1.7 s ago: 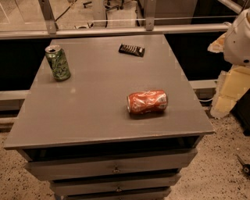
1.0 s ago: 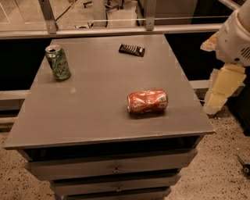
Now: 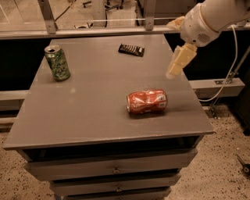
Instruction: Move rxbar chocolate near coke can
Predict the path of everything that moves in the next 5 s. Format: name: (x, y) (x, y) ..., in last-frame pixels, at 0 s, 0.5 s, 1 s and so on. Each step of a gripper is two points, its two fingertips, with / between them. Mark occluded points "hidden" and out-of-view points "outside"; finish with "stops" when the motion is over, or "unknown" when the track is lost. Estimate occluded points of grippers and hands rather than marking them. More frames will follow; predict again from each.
black chocolate rxbar: (132, 50) (132, 50) (132, 50) (132, 50) (132, 50) (132, 50) (131, 51) (130, 51) (129, 50) (128, 52) (131, 60)
robot gripper with yellow fingers: (169, 77)/(168, 25) (154, 71)/(158, 27) (141, 67)/(148, 29) (130, 63)/(140, 32) (118, 60)/(131, 35) (120, 61)/(134, 39) (121, 60)/(132, 43) (124, 55)/(129, 47) (126, 48)/(127, 46) (126, 47)/(126, 44) (128, 54)/(128, 52)

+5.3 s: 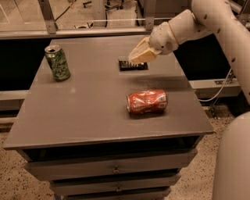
black chocolate rxbar: (134, 65) (134, 65) (134, 65) (134, 65) (134, 65) (134, 65) (134, 65) (136, 67) (139, 64) (134, 68) (127, 72)
robot gripper with yellow fingers: (131, 61)/(130, 58) (133, 68)/(131, 65) (131, 73)/(131, 62) (128, 78)/(129, 55) (124, 84)/(127, 48) (121, 83)/(125, 53) (120, 79)/(121, 59) (122, 72)/(122, 63) (126, 64)/(125, 60) (123, 64)/(122, 60) (118, 66)/(117, 62)

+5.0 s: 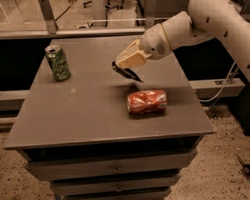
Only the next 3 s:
black chocolate rxbar: (127, 72) (121, 80) (116, 86) (114, 91) (111, 96) (112, 99) (112, 102)
robot gripper with yellow fingers: (118, 66)/(117, 62) (111, 74)/(110, 70) (106, 81)/(105, 76) (103, 86)/(102, 81) (100, 91)/(98, 86) (112, 89)/(111, 68) (123, 87)/(123, 50)

